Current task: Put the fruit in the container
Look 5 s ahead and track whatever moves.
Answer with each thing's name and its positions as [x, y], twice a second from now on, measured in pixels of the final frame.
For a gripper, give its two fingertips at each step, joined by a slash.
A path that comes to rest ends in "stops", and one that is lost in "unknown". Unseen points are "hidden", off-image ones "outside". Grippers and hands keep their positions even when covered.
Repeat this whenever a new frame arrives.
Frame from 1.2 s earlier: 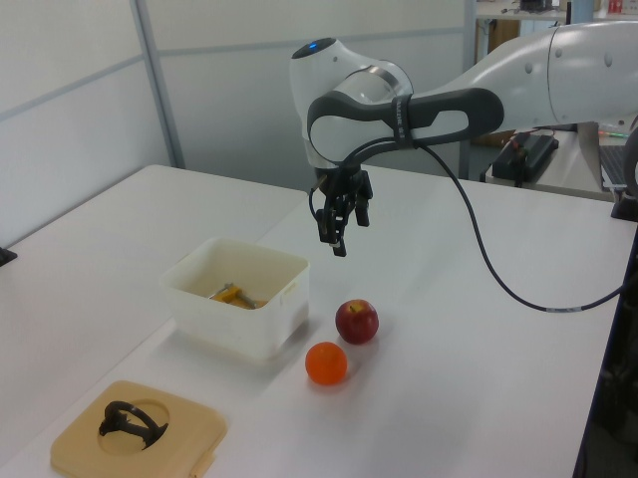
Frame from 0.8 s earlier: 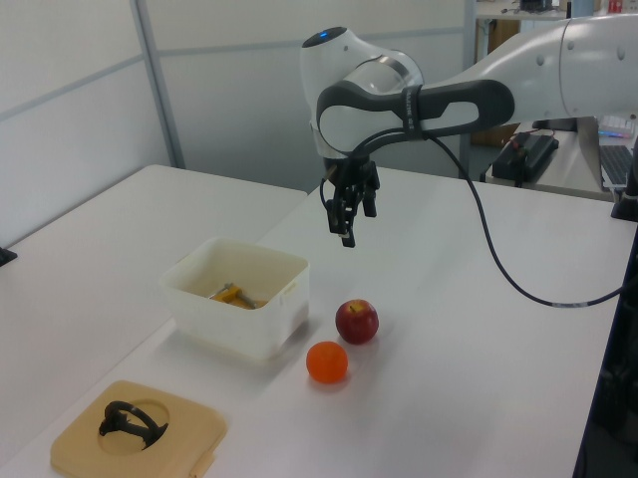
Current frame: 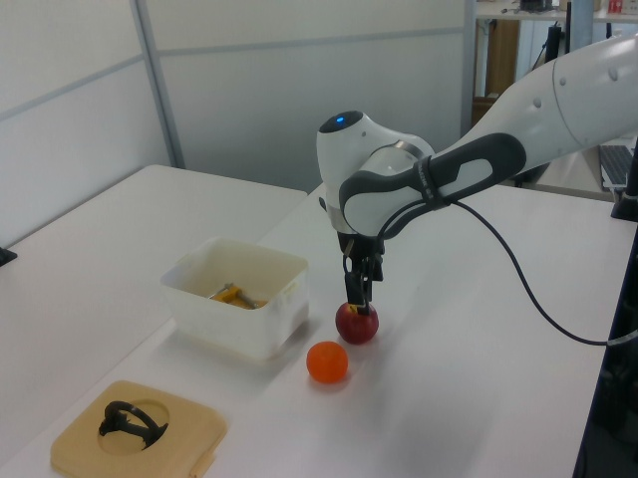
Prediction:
red apple: [357, 322] [357, 323] [353, 320] [322, 279] [288, 249] [275, 279] [273, 299] stops
orange: [327, 362] [327, 362] [327, 362] [327, 362] [327, 362] [327, 362] [327, 362] [327, 362] [327, 362] [325, 366] [310, 330]
gripper: [377, 281]/[365, 312] [367, 301]/[355, 332] [363, 305]/[353, 333] [332, 264]/[314, 285] [301, 226]/[277, 242] [296, 237]/[267, 255] [332, 270]/[309, 295] [343, 323]/[326, 355] [349, 342]/[335, 376] [336, 349]/[324, 385] [327, 340]/[317, 370]

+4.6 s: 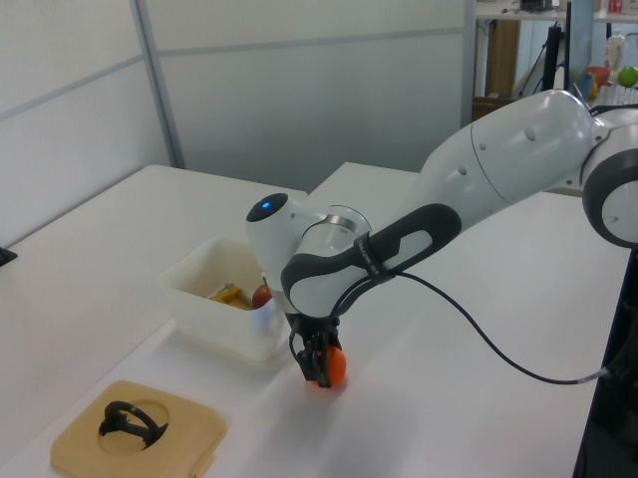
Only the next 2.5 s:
orange: [325, 366] [305, 321] [275, 276] hidden hidden hidden
gripper: [336, 352]/[326, 385] [323, 326]/[311, 356] [296, 262]/[274, 283] [276, 264]/[247, 283] [320, 252]/[290, 277] [352, 231]/[326, 259]

